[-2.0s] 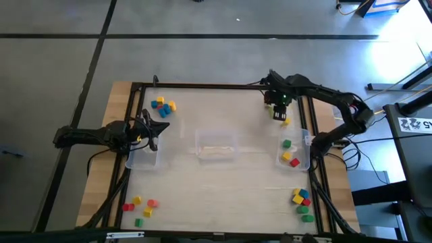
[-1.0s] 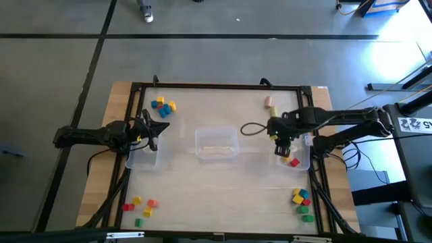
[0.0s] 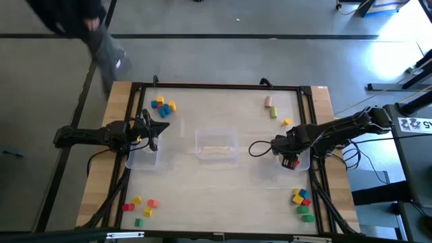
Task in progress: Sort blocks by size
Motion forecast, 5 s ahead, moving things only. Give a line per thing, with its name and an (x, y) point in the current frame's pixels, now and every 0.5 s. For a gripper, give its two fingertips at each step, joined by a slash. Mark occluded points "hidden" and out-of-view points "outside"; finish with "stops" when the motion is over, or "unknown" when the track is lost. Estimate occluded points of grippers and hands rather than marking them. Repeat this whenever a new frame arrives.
robot's right gripper: (289, 156)/(291, 148) (279, 167)/(281, 155) (285, 188)/(285, 179) (294, 194)/(293, 189) (298, 192)/(298, 190) (296, 192)/(296, 190) (283, 188)/(283, 186) (284, 192)/(285, 186) (282, 194)/(284, 180) (281, 192)/(282, 182) (282, 192)/(283, 186)

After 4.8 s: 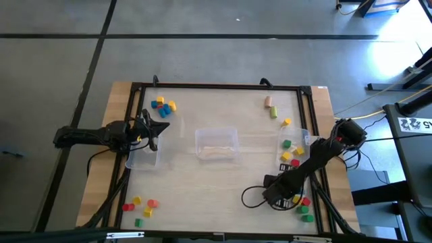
robot's right gripper: (282, 191)/(283, 186) (283, 184)/(283, 178) (290, 160)/(293, 155) (294, 150)/(297, 144) (296, 152)/(298, 145) (295, 162)/(298, 152) (287, 177)/(289, 168) (286, 202)/(287, 194) (295, 218)/(297, 209) (294, 217)/(297, 208) (301, 204)/(304, 196)

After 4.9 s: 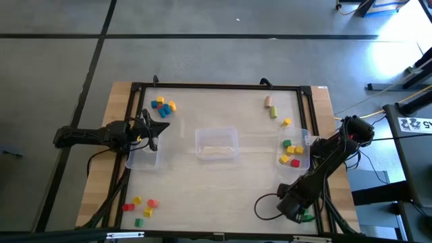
robot's left gripper: (169, 124)/(169, 124) (169, 124)/(169, 124) (169, 124)/(169, 124) (169, 124)/(169, 124) (169, 124)/(169, 124) (169, 124)/(169, 124) (169, 124)/(169, 124) (169, 124)/(169, 124) (169, 122)/(170, 125) (166, 116)/(169, 124) (159, 105)/(165, 111)
robot's right gripper: (299, 209)/(302, 200) (298, 207)/(300, 198) (296, 205)/(298, 196) (295, 203)/(297, 194) (296, 204)/(297, 198) (282, 191)/(283, 185) (275, 162)/(277, 157) (286, 149)/(290, 144) (287, 146)/(291, 142) (285, 148)/(291, 140) (267, 124)/(275, 114)

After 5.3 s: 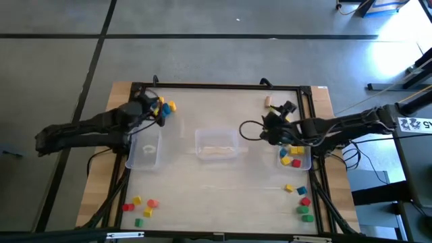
blue cube: hidden hidden (154, 104) (154, 104) hidden hidden hidden hidden (167, 103) (188, 104) (201, 116)
robot's left gripper: (159, 97)/(166, 103) (154, 94)/(162, 96) (149, 95)/(157, 96) (150, 99)/(158, 101) (151, 101)/(159, 103) (151, 102)/(159, 104) (152, 103)/(157, 104) (152, 103)/(157, 105) (159, 95)/(164, 97) (186, 100)/(188, 104) (200, 112)/(201, 116)
robot's right gripper: (263, 115)/(270, 105) (265, 103)/(271, 94) (266, 101)/(271, 92) (265, 102)/(270, 93) (264, 103)/(269, 95) (264, 103)/(269, 95) (264, 103)/(269, 95) (263, 104)/(269, 96) (262, 107)/(266, 98) (243, 119)/(246, 108) (223, 125)/(226, 114)

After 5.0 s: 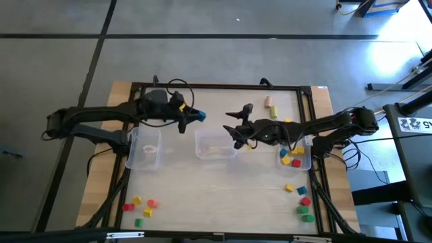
blue cube: (201, 116) (211, 121) (217, 124) (220, 124) (227, 125) (246, 124) (271, 127) hidden hidden hidden hidden
robot's left gripper: (200, 112)/(201, 116) (213, 119)/(213, 124) (216, 121)/(217, 125) (216, 120)/(217, 124) (207, 115)/(208, 122) (198, 111)/(202, 118) (198, 110)/(201, 117) (198, 110)/(201, 117) (198, 110)/(201, 118) (198, 111)/(201, 118) (197, 114)/(200, 122)
robot's right gripper: (223, 125)/(226, 114) (214, 127)/(217, 115) (211, 128)/(214, 116) (211, 125)/(213, 120) (218, 126)/(219, 121) (243, 124)/(244, 118) (265, 132)/(266, 127) (281, 138)/(283, 132) (287, 143)/(288, 137) (287, 146)/(289, 137) (285, 148)/(287, 136)

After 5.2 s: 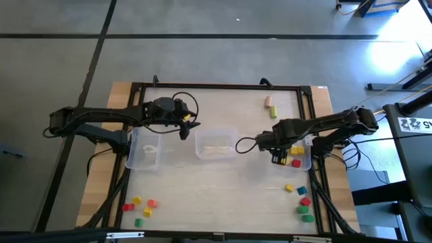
yellow cube: (289, 188) hidden hidden hidden hidden hidden hidden (281, 191) stops
robot's left gripper: (197, 115)/(200, 123) (198, 122)/(200, 130) (199, 134)/(199, 142) (199, 139)/(199, 148) stops
robot's right gripper: (279, 152)/(281, 140) (281, 178)/(285, 168) (294, 196)/(298, 188) (303, 202)/(304, 200) (307, 202)/(307, 202) (304, 201)/(304, 201) (289, 202)/(290, 201) (284, 202)/(286, 200) (282, 207)/(289, 197) (280, 206)/(288, 195) (282, 202)/(285, 197)

